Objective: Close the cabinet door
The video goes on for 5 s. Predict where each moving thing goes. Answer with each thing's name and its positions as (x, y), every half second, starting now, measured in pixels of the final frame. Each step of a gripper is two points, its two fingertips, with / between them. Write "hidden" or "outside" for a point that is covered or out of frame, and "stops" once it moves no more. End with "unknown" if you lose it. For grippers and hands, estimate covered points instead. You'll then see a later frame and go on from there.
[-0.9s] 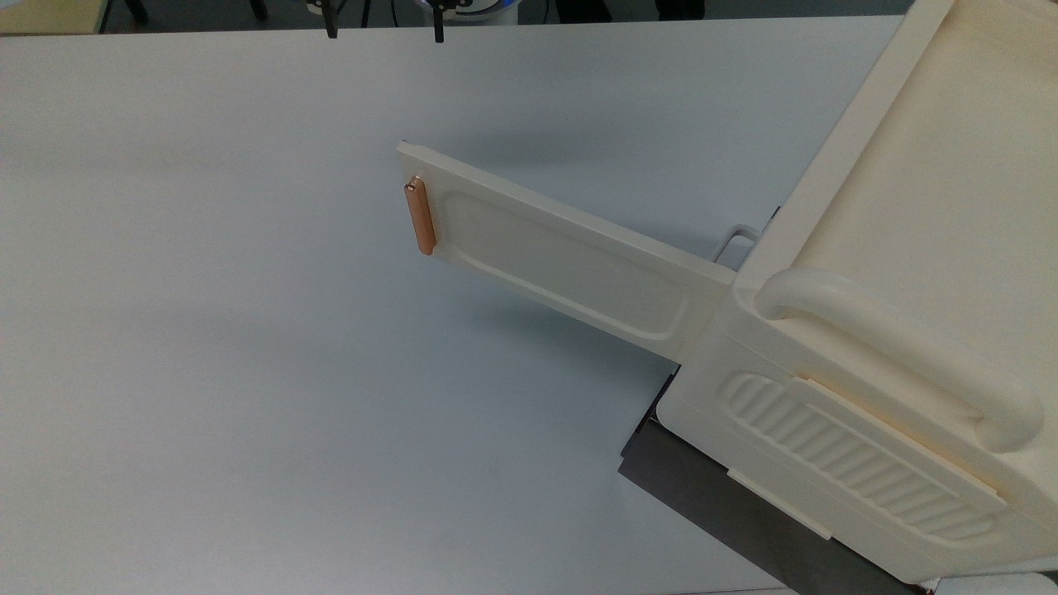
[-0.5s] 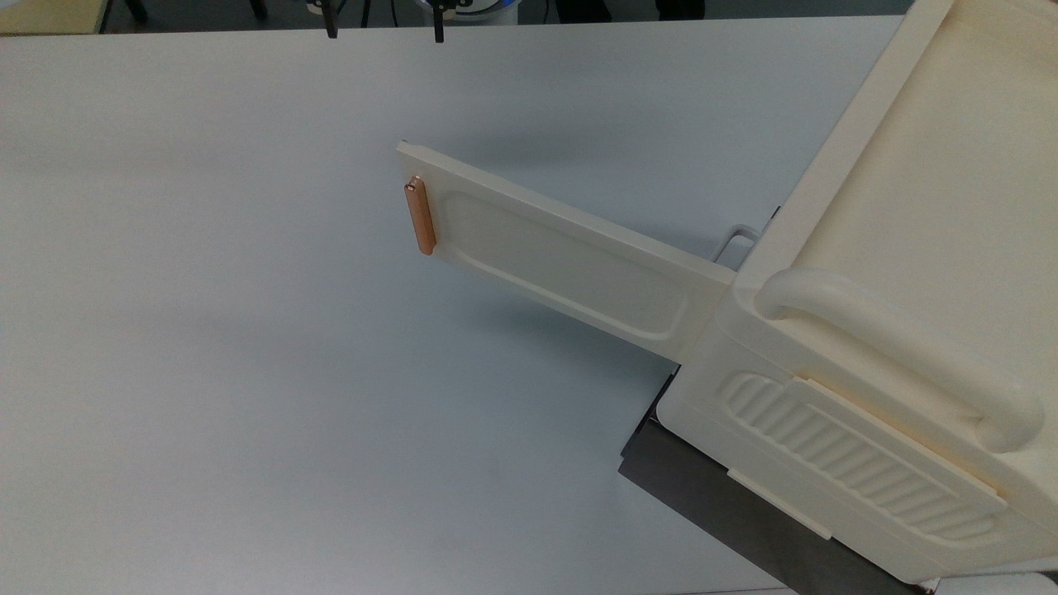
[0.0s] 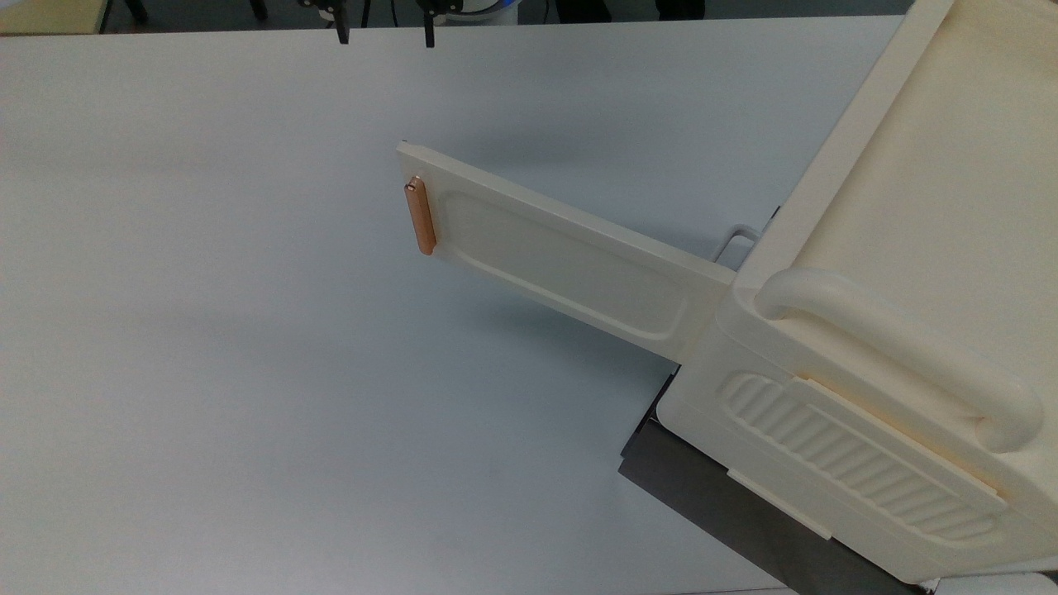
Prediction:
cream cabinet door with copper handle: (559, 255) (559, 255) (559, 255) (559, 255) (562, 252) (638, 204) (713, 178) (751, 178) (793, 202) stops
gripper: (351, 43)/(430, 46) (387, 62)/(388, 62) (366, 101)/(367, 101) (341, 166)/(342, 166) (398, 212)/(399, 212) (551, 87)/(552, 86) (593, 68)/(594, 68) (728, 94)/(729, 93) (809, 140)/(810, 139) (769, 150)/(770, 149) (511, 130)/(512, 130)

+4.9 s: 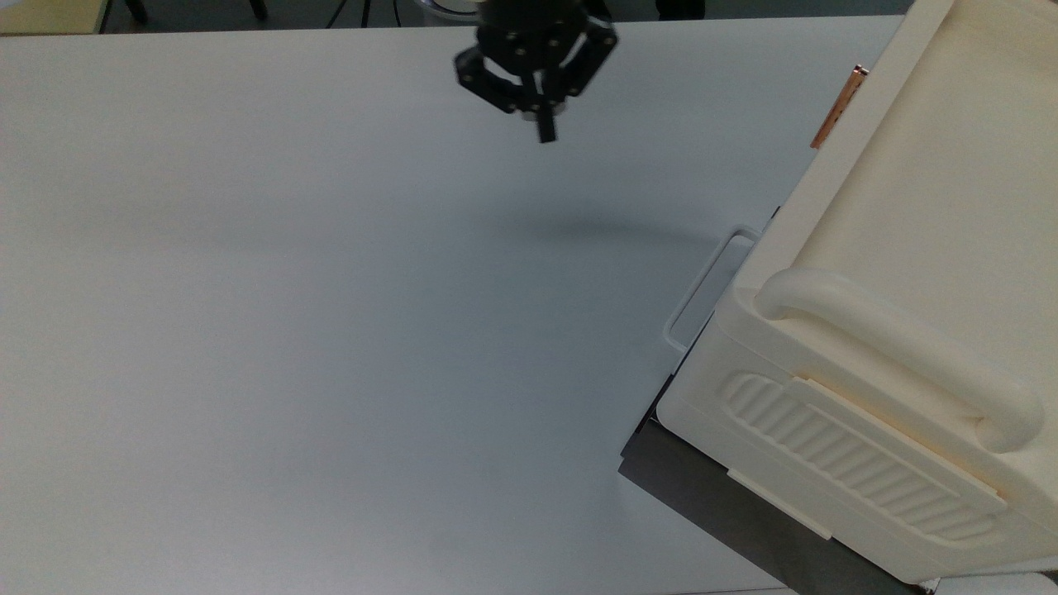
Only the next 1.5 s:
gripper: (548, 141)/(549, 140) (397, 79)/(397, 79) (332, 40)/(375, 44) (304, 30)/(402, 38)

